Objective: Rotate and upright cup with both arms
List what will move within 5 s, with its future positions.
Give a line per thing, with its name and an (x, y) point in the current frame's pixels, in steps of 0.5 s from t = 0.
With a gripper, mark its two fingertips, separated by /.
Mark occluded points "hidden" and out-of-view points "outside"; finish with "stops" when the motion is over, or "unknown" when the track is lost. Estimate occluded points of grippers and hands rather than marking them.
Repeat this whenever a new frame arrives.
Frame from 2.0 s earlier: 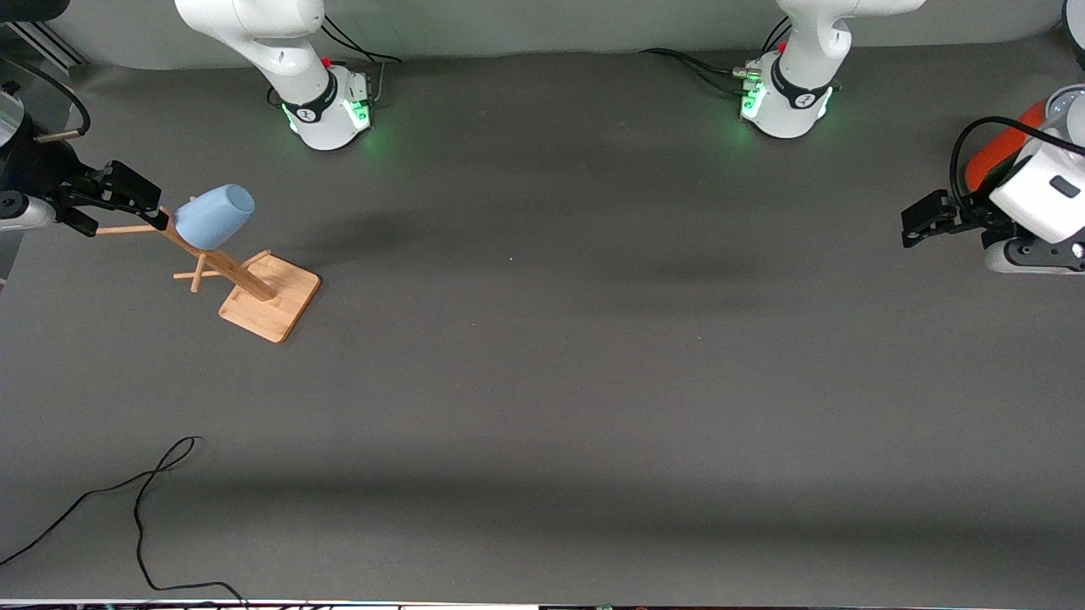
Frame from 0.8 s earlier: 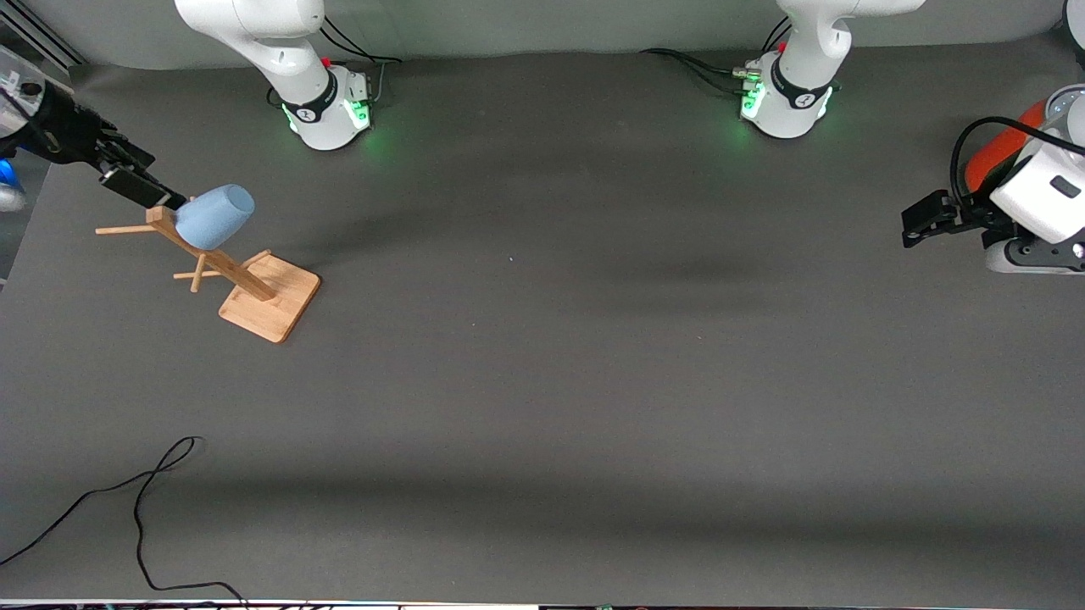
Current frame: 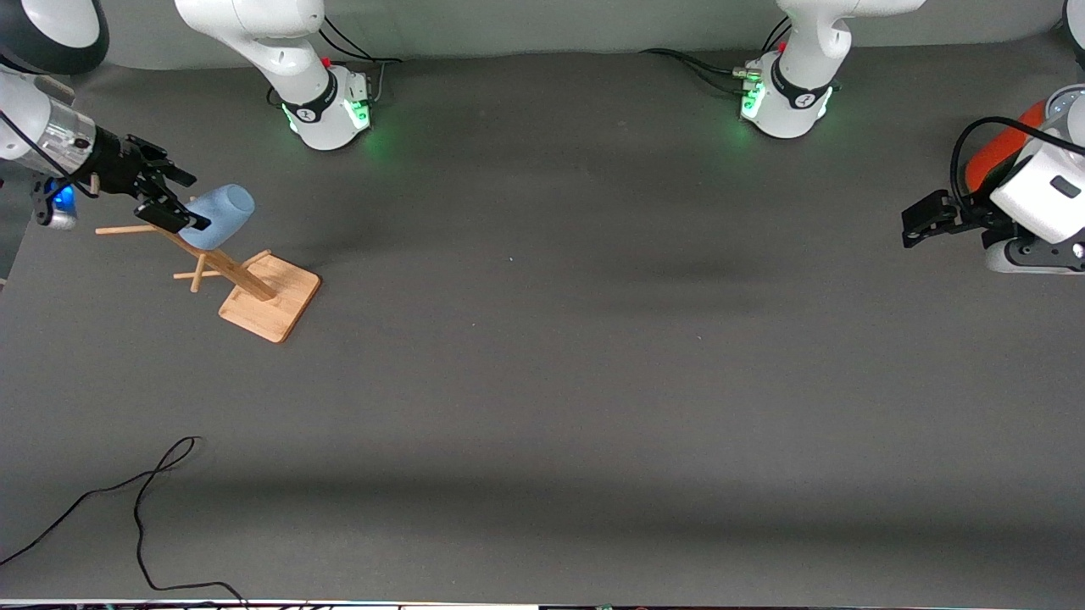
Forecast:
light blue cup: (215, 215) (215, 215) (215, 215) (211, 210) (234, 197) (332, 183) (467, 201) (533, 230) (569, 243) (582, 251) (589, 258)
robot's right gripper: (193, 184)/(207, 224) (222, 191)/(232, 230) (226, 196)/(234, 229) (224, 195)/(231, 227) (239, 184)/(243, 219) (341, 157)/(346, 192) (476, 191)/(490, 219) (536, 222)/(550, 249) (573, 232)/(588, 257) (578, 239)/(594, 265) (573, 245)/(591, 277)

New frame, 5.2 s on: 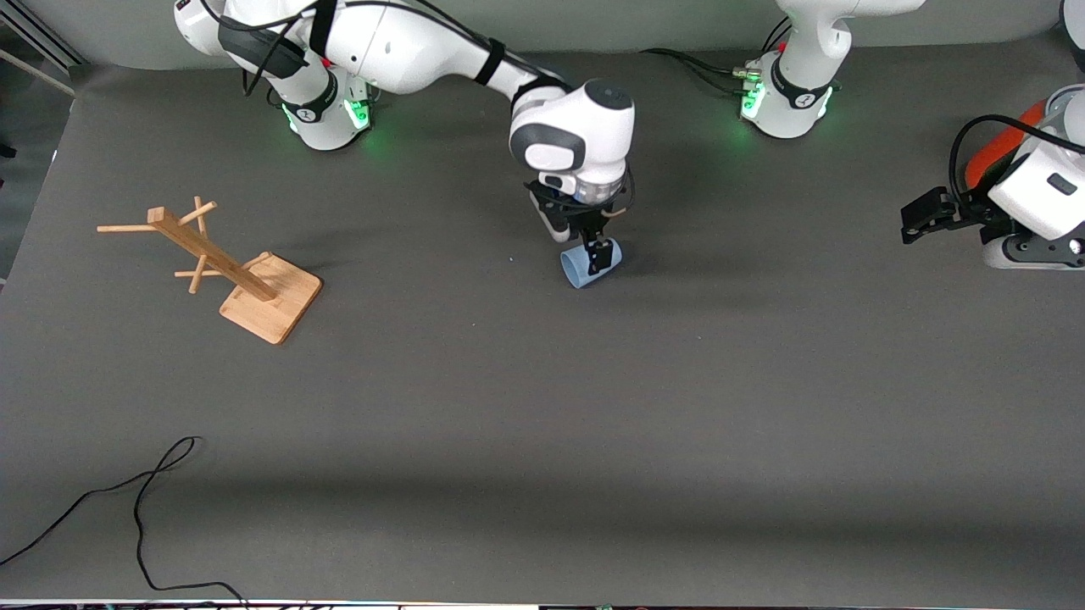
robot's left gripper: (907, 237)/(980, 238) (903, 235)/(976, 236) (816, 234)/(886, 233) (696, 244)/(761, 234) (598, 269)/(653, 246) (554, 254)/(598, 234) (556, 255)/(592, 236) (558, 255)/(590, 234) (566, 249)/(596, 227) (575, 244)/(594, 229) (585, 235)/(588, 232)
robot's right gripper: (572, 239)/(591, 272) (511, 231)/(542, 270) (358, 265)/(398, 304) (176, 288)/(225, 315) (110, 311)/(165, 324) (112, 302)/(169, 312) (108, 295)/(166, 303) stops

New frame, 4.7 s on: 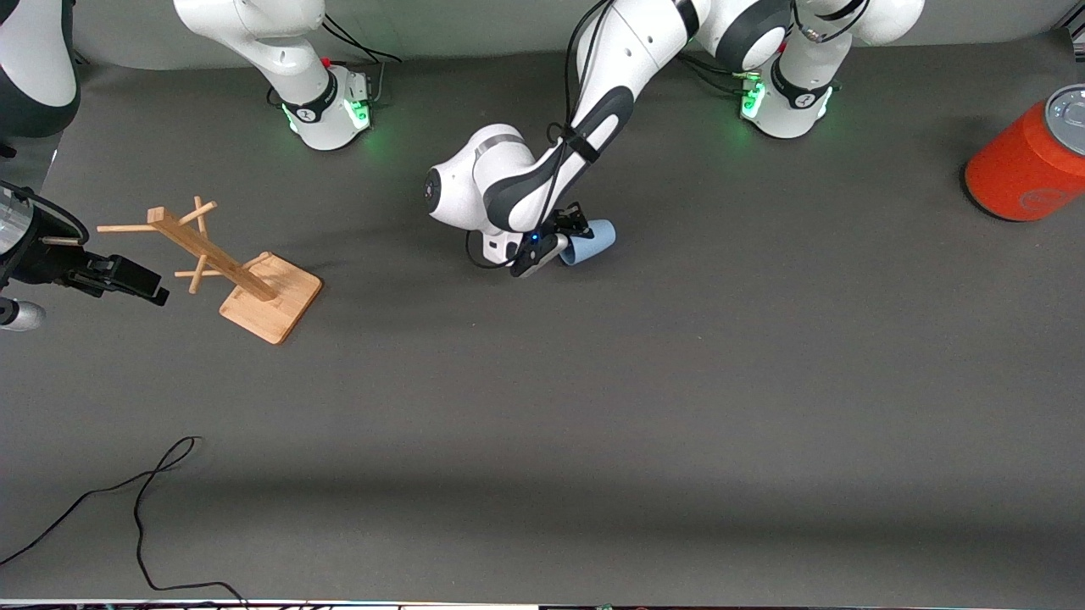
light blue cup: (587, 241) (579, 249) (582, 252) (604, 245) (606, 249) (593, 262) (580, 274) stops
robot's left gripper: (583, 239)/(591, 232) (582, 238)/(585, 236) (584, 246)/(588, 244) (640, 231)/(645, 228) (612, 252)/(616, 251) (595, 271)/(599, 270) (593, 276)/(599, 275) (585, 274)/(623, 266) (617, 206)/(675, 196) (779, 217)/(847, 208) (883, 233)/(953, 230)
robot's right gripper: (106, 291)/(163, 299) (111, 295)/(168, 304) (112, 297)/(168, 305) (113, 297)/(170, 305) (120, 299)/(175, 307) (120, 302)/(176, 310) (122, 301)/(178, 309) (122, 301)/(178, 309) (119, 296)/(176, 304) (126, 288)/(184, 293) (136, 274)/(196, 275)

